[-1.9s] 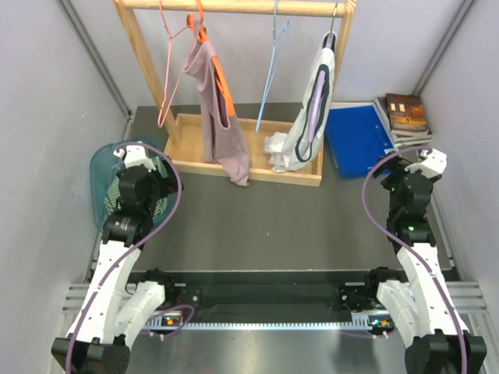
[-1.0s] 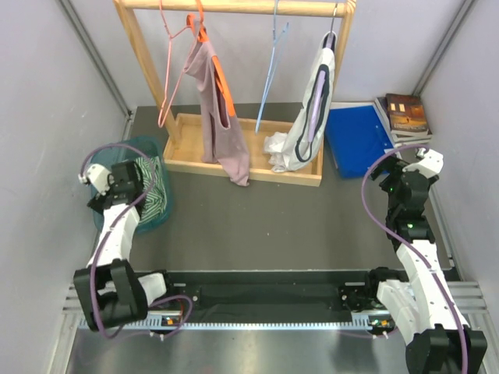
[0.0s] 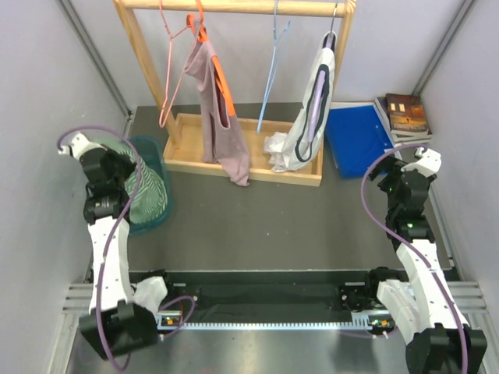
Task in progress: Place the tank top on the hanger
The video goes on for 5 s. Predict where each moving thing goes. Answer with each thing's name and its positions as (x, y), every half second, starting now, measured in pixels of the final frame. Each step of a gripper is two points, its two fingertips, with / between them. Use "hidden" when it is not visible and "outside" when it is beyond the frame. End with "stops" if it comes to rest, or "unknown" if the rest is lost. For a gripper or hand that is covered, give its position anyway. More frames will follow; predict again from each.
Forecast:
green striped tank top: (136, 182) (173, 162) (201, 187) (220, 213) (233, 223) (233, 222) (232, 222) (232, 222) (232, 221) (233, 220) (247, 211)
robot's left gripper: (126, 157)/(126, 157) (157, 141)/(157, 141) (177, 157)/(177, 157) (238, 207)/(238, 207) (222, 205)/(249, 211) (214, 224)/(236, 224) (211, 234)/(229, 231) (213, 202)/(232, 200) (230, 220)/(245, 221) (240, 209)/(242, 209) (221, 167)/(221, 167)
robot's right gripper: (376, 162)/(403, 175) (373, 162)/(401, 174) (373, 162)/(400, 174) (357, 167)/(382, 176) (324, 183)/(348, 188) (282, 208)/(303, 204) (257, 210)/(272, 206) (256, 212)/(256, 212) (256, 214)/(256, 214) (257, 214)/(258, 214) (273, 203)/(273, 203)

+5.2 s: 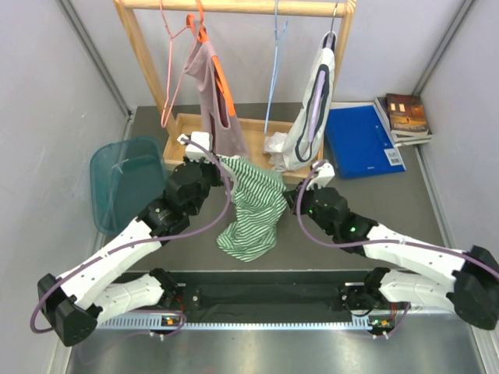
green striped tank top: (254, 206) (270, 198) (270, 199) stops
light blue wire hanger: (274, 68) (274, 68) (275, 68) (273, 69) (274, 69) (275, 69) (275, 69) (279, 67) (283, 68) (283, 106) (279, 157)
robot's left gripper: (218, 157)/(218, 157) (226, 156)/(226, 156) (216, 178)/(216, 178) (216, 192)/(216, 192) (210, 194)/(210, 194) (211, 195)/(211, 195) (210, 195)/(210, 195) (210, 195)/(210, 195) (210, 195)/(210, 195) (208, 195)/(208, 195) (207, 190)/(207, 190)
robot's right gripper: (284, 192)/(285, 192) (302, 176)/(303, 176) (287, 174)/(304, 172) (265, 206)/(288, 190) (234, 155)/(267, 134) (256, 83)/(289, 75) (268, 81)/(288, 78) (279, 78)/(279, 78) (285, 67)/(285, 67) (287, 118)/(288, 118) (309, 176)/(309, 176)

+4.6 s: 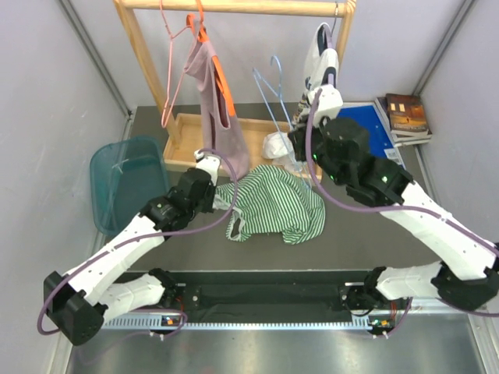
light blue wire hanger: (282, 119) (278, 167) (274, 215) (271, 217) (268, 216) (266, 214) (265, 210) (264, 207) (264, 205) (266, 202) (274, 193)
robot's left gripper: (209, 196)/(209, 196) (207, 188)/(207, 188) (208, 182)/(208, 182) (211, 183)/(211, 183) (213, 186)/(213, 186) (226, 182)/(226, 182) (218, 180)/(237, 182) (213, 163)/(233, 169) (239, 166)/(257, 178) (209, 168)/(235, 181) (199, 173)/(220, 189)
robot's right gripper: (290, 132)/(291, 132) (309, 187)/(310, 186) (296, 230)/(296, 230) (289, 224)/(289, 224) (285, 224)/(285, 223) (276, 223)/(276, 222) (276, 216)/(277, 215) (276, 214)/(276, 214) (272, 213)/(273, 213) (278, 208)/(278, 208) (291, 195)/(291, 194)

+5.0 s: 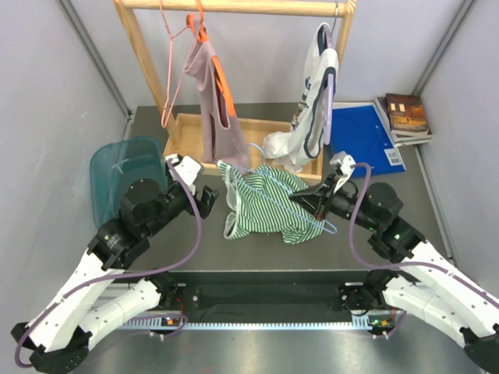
green striped tank top: (271, 203) (271, 209) (271, 212) (267, 215) (264, 217) (264, 217) (263, 217) (263, 217) (268, 218) stops
light blue wire hanger: (275, 192) (269, 199) (266, 202) (260, 205) (255, 205) (250, 202) (246, 193) (244, 187) (250, 193) (255, 200) (254, 200)
robot's left gripper: (199, 174)/(221, 190) (218, 175)/(237, 199) (231, 180)/(240, 192) (235, 201)/(235, 201) (234, 204)/(234, 204) (231, 197)/(231, 197) (226, 191)/(226, 191) (224, 189)/(224, 189) (228, 193)/(228, 193) (232, 198)/(232, 198) (233, 199)/(233, 199)
robot's right gripper: (290, 194)/(290, 194) (286, 198)/(286, 198) (286, 197)/(286, 197) (283, 193)/(283, 193) (279, 190)/(284, 177) (301, 167)/(323, 156) (249, 234)/(269, 216) (231, 247)/(254, 234) (265, 224)/(265, 224) (286, 213)/(309, 207) (272, 245)/(295, 240)

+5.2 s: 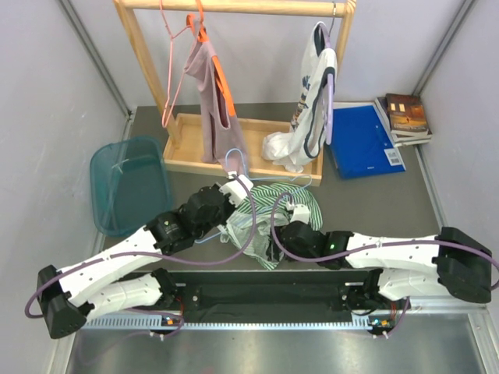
green striped tank top: (270, 221) (270, 217) (277, 211) (281, 209) (285, 209) (280, 212) (277, 216) (275, 218) (269, 223) stops
light blue wire hanger: (252, 198) (249, 194) (253, 196) (258, 199) (259, 201) (261, 203) (259, 204) (260, 218) (255, 226) (255, 226) (270, 207)
robot's left gripper: (232, 198)/(232, 198) (226, 197)/(226, 197) (229, 199)/(229, 199) (234, 201)/(234, 201) (237, 203)/(237, 203) (239, 205)/(239, 205) (236, 204)/(236, 204) (238, 215)/(238, 215) (233, 221)/(233, 221) (230, 222)/(230, 222) (213, 190)/(235, 217)
robot's right gripper: (268, 252)/(289, 248) (298, 229)/(299, 229) (322, 193)/(323, 193) (333, 180)/(334, 180) (339, 177)/(339, 177) (316, 184)/(316, 184) (280, 198)/(305, 189) (297, 204)/(320, 183) (294, 228)/(304, 202) (295, 230)/(295, 228) (302, 219)/(302, 218)

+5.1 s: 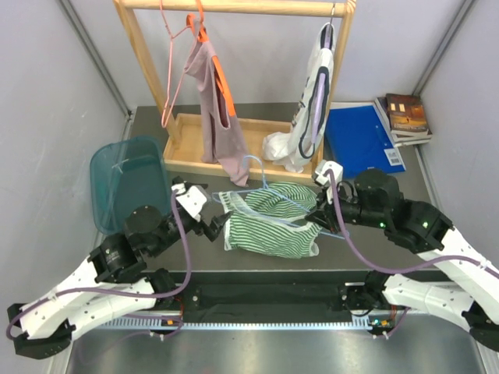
green striped tank top: (271, 221) (284, 208) (284, 195) (280, 183) (281, 160) (281, 139) (277, 131) (271, 138) (274, 140) stops
light blue wire hanger: (274, 203) (302, 184) (305, 167) (292, 148) (288, 109) (287, 69) (282, 62) (272, 74) (275, 74) (270, 72) (270, 72)
robot's left gripper: (208, 186)/(232, 211) (188, 177)/(218, 194) (188, 176)/(219, 191) (186, 177)/(216, 190) (187, 178)/(218, 189) (183, 178)/(214, 188) (186, 178)/(217, 188) (186, 178)/(216, 188) (178, 179)/(209, 187) stops
robot's right gripper: (306, 215)/(306, 215) (327, 203)/(327, 203) (327, 188)/(328, 187) (305, 174)/(305, 174) (294, 136)/(295, 136) (298, 81)/(299, 81) (283, 75)/(284, 75) (277, 95)/(278, 95) (269, 92)/(302, 87) (312, 152)/(343, 140) (327, 187)/(357, 179)

